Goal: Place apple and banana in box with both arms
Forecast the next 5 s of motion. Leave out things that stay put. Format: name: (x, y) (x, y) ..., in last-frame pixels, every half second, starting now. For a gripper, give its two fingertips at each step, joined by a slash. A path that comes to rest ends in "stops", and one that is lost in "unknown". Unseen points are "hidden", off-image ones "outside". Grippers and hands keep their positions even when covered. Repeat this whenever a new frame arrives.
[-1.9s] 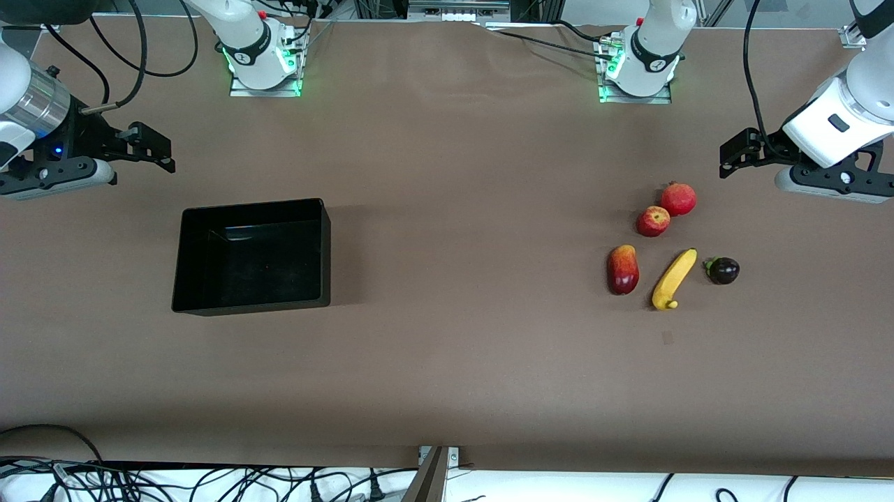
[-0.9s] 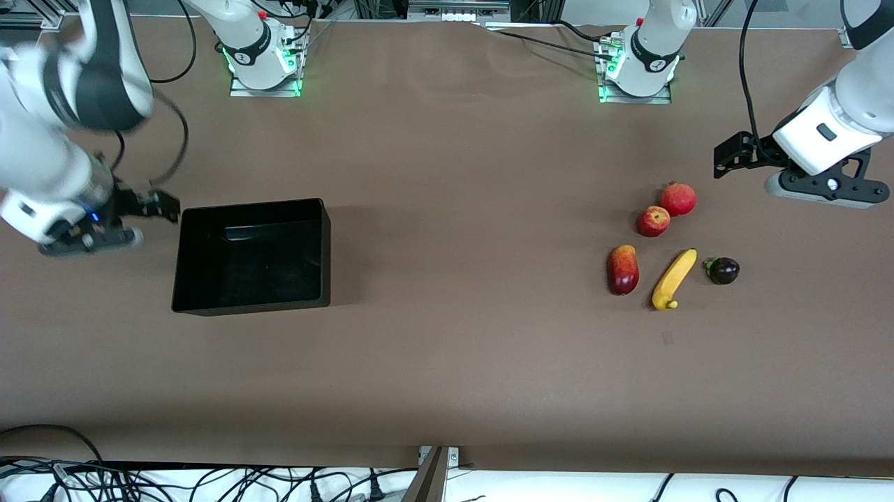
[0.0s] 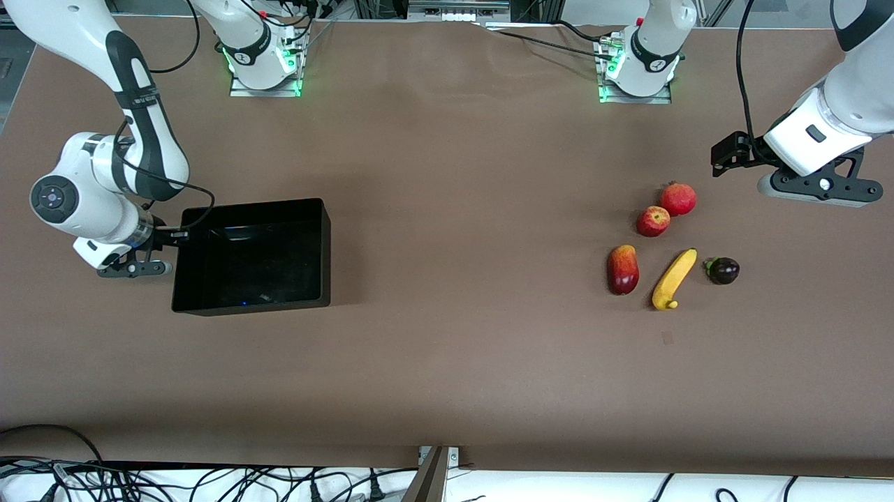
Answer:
black box: (251, 257) (251, 257) (283, 266) (381, 261) (479, 256) (531, 254) stops
robot's left gripper: (716, 172)/(773, 178) (718, 169)/(774, 175) (715, 170)/(771, 174) (713, 170)/(770, 174) (710, 174)/(766, 178) (711, 174)/(766, 178) (706, 179)/(760, 183) (700, 185)/(753, 189) (690, 196)/(740, 202) (675, 199)/(721, 206) (674, 203)/(713, 211)
robot's right gripper: (160, 247)/(195, 245) (181, 246)/(187, 246) (209, 255)/(211, 255) (351, 232)/(353, 232) (442, 227)/(444, 227) (461, 229)/(464, 229) (465, 227)/(467, 227) (463, 229)/(465, 229) (455, 233)/(474, 232) (370, 244)/(415, 242) (221, 195)/(273, 192)

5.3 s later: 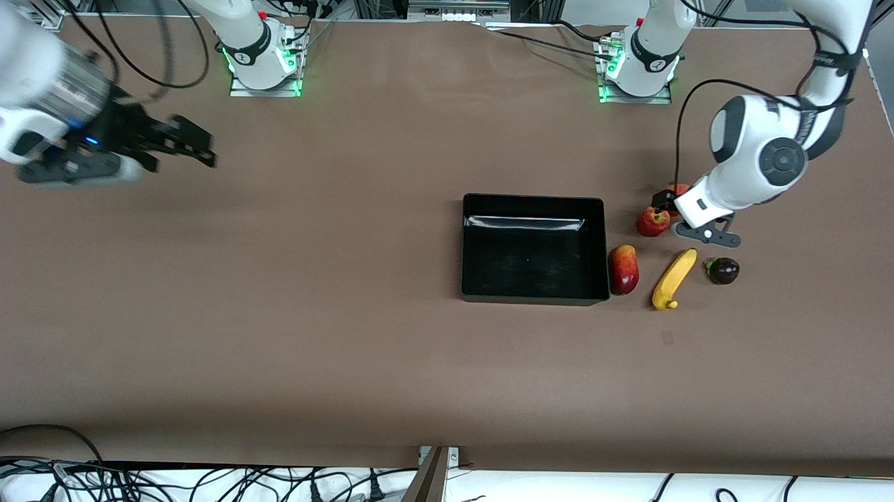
red-yellow apple: (652, 220) (652, 220) (652, 219) (656, 211) (598, 212) (566, 216) (562, 220) stops
robot's left gripper: (657, 210)/(694, 219) (632, 214)/(667, 221) (637, 218)/(662, 224) (647, 201)/(677, 209) (565, 204)/(594, 208) (552, 215)/(578, 218) (547, 221)/(576, 224) (593, 234)/(636, 238) (665, 272)/(703, 290) (664, 274)/(694, 292) (671, 281)/(685, 289)
robot's right gripper: (155, 165)/(208, 160) (120, 150)/(174, 148) (107, 161)/(162, 159) (100, 161)/(156, 159) (103, 169)/(158, 167) stops

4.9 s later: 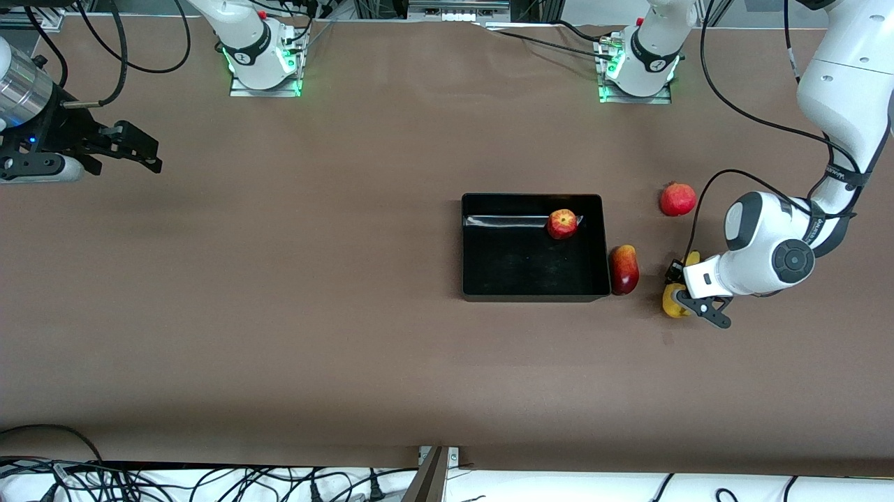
yellow banana: (679, 284) (690, 287) (685, 261) (622, 255) (560, 249) (499, 244) stops
robot's left gripper: (668, 279)/(684, 289) (681, 285)/(696, 294) (674, 256)/(690, 264) (553, 215)/(570, 220) (495, 222)/(513, 226) (495, 236)/(529, 241) (583, 247)/(628, 253) (649, 216)/(708, 227) (713, 196)/(772, 200) (725, 182)/(782, 184) (727, 181)/(784, 182)

